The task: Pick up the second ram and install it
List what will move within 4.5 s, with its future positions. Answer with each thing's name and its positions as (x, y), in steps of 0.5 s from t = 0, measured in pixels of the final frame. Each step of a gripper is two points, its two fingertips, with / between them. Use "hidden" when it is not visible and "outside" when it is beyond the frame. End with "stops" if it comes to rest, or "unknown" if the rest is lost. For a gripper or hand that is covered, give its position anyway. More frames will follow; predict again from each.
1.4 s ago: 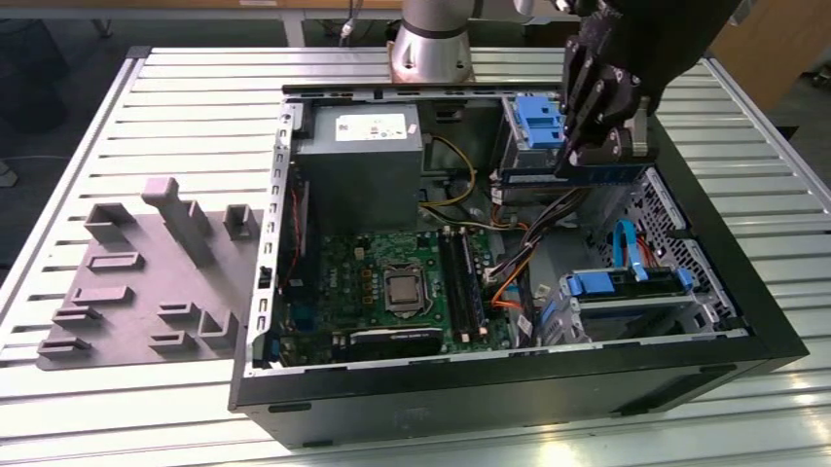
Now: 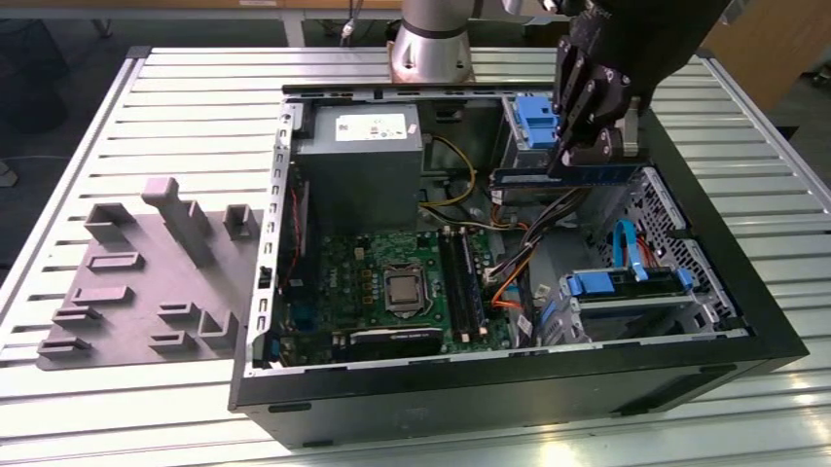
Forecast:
blue RAM stick: (566, 175) (562, 176) (557, 176) (551, 176) (546, 177) (540, 177) (535, 177) (529, 178) (523, 178) (515, 178)
gripper: (556, 173)/(557, 174) (553, 173)/(553, 174) (547, 173)/(548, 175) (542, 173)/(543, 175) (538, 173)/(538, 175) (533, 174)/(533, 175) (527, 174)/(528, 175) (521, 174)/(521, 176) (514, 174)/(514, 176) (502, 175)/(503, 177)

